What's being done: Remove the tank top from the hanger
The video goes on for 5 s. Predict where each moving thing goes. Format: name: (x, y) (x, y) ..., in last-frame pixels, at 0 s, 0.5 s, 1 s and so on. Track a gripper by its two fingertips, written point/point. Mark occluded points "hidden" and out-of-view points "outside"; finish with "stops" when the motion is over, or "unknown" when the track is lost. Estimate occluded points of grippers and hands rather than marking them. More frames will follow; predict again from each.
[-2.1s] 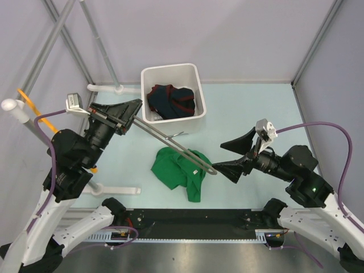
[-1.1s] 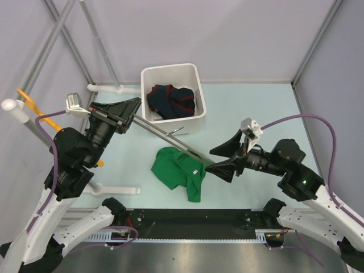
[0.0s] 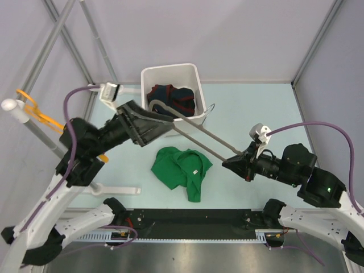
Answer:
grey hanger: (196, 132) (195, 160) (196, 161) (195, 163) (186, 147) (134, 101) (78, 86) (63, 89) (75, 87) (88, 84) (92, 88)
robot's left gripper: (174, 119)/(174, 124) (193, 121)/(198, 138) (202, 138)/(207, 147) (202, 142)/(203, 145) (145, 124)/(156, 145) (138, 165)/(135, 196) (121, 178)/(116, 209) (95, 132)/(96, 151) (110, 100)/(119, 87) (108, 97)/(112, 82) (120, 96)/(123, 85)
robot's right gripper: (222, 162)/(222, 162) (228, 182)/(228, 182) (230, 184)/(230, 183) (231, 186)/(231, 185) (221, 169)/(222, 169) (165, 121)/(166, 120) (119, 105)/(119, 105) (111, 111)/(111, 111) (120, 109)/(120, 108) (129, 110)/(130, 109) (134, 111)/(134, 111)

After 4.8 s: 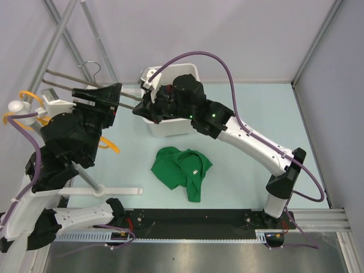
grey hanger: (91, 88) (92, 89) (92, 87) (91, 84) (79, 78) (71, 75) (73, 78) (74, 84) (64, 87) (63, 85) (66, 77)
orange hanger: (61, 127) (67, 121) (68, 120) (70, 122) (67, 124) (66, 123) (68, 125) (66, 130) (63, 125) (61, 122) (66, 122)
robot's left gripper: (116, 97)/(120, 84) (124, 95)/(127, 84) (129, 93)/(130, 90) (128, 80)/(128, 80) (109, 69)/(109, 69) (96, 57)/(96, 56) (92, 62)/(91, 61) (100, 70)/(91, 54) (110, 77)/(105, 54) (110, 87)/(114, 64) (89, 81)/(103, 59)
robot's right gripper: (134, 110)/(134, 110) (134, 111)/(135, 111) (134, 114)/(134, 114) (154, 104)/(170, 85) (184, 98)/(205, 82) (188, 104)/(209, 88) (190, 106)/(210, 90) (189, 108)/(209, 92) (187, 111)/(207, 96) (190, 112)/(210, 97) (193, 111)/(213, 97)

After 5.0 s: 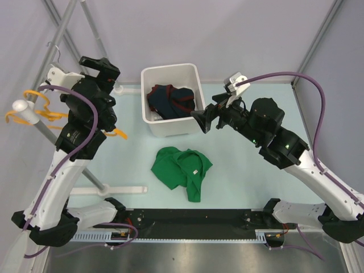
orange hanger: (65, 121) (67, 130) (68, 133) (68, 125) (63, 123) (62, 125) (62, 130) (57, 130) (51, 128) (51, 131) (50, 134)
grey and white clothes rack: (77, 98) (78, 98) (78, 98) (78, 98) (77, 98) (75, 98) (74, 98) (72, 98) stops
robot's left gripper: (90, 82)/(103, 59) (95, 83)/(107, 62) (108, 81)/(113, 61) (112, 83)/(111, 62) (102, 78)/(96, 57) (99, 76)/(92, 55) (97, 78)/(89, 57) (99, 79)/(88, 59) (100, 79)/(89, 59) (106, 80)/(92, 61) (104, 78)/(89, 59)
robot's right gripper: (192, 111)/(213, 97) (177, 116)/(194, 100) (159, 118)/(172, 102) (133, 117)/(139, 107) (109, 116)/(116, 103) (98, 115)/(104, 105) (91, 118)/(97, 106) (90, 119)/(96, 107) (92, 121)/(98, 109) (90, 116)/(96, 104) (95, 104)/(95, 104)

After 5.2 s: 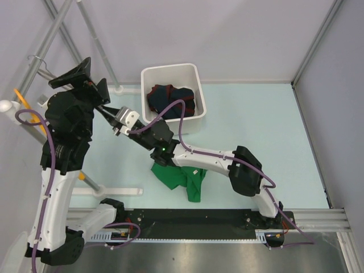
grey hanger: (61, 84) (65, 83) (67, 76) (61, 73) (63, 73) stops
green tank top: (182, 171) (182, 171) (182, 171) (182, 171) (182, 171) (182, 171) (182, 170) (183, 168) (188, 119) (183, 97) (179, 106)
orange hanger: (49, 134) (47, 140) (49, 138) (52, 136) (54, 134) (55, 133) (57, 132) (55, 130) (51, 127) (49, 123) (47, 126)
robot's left gripper: (103, 79)/(88, 59) (88, 85)/(79, 64) (96, 89)/(89, 67) (110, 92)/(116, 78) (144, 96)/(155, 98) (187, 132)/(201, 148) (182, 170)/(199, 183) (186, 175)/(192, 179) (201, 124)/(201, 124) (176, 82)/(177, 82) (167, 98)/(185, 103)
robot's right gripper: (96, 104)/(97, 104) (109, 98)/(109, 98) (111, 87)/(112, 86) (119, 109)/(131, 96) (161, 111)/(177, 102) (209, 137)/(229, 136) (246, 140)/(268, 147) (252, 142)/(273, 149) (253, 142)/(275, 148) (243, 145)/(263, 150) (228, 154)/(247, 158)

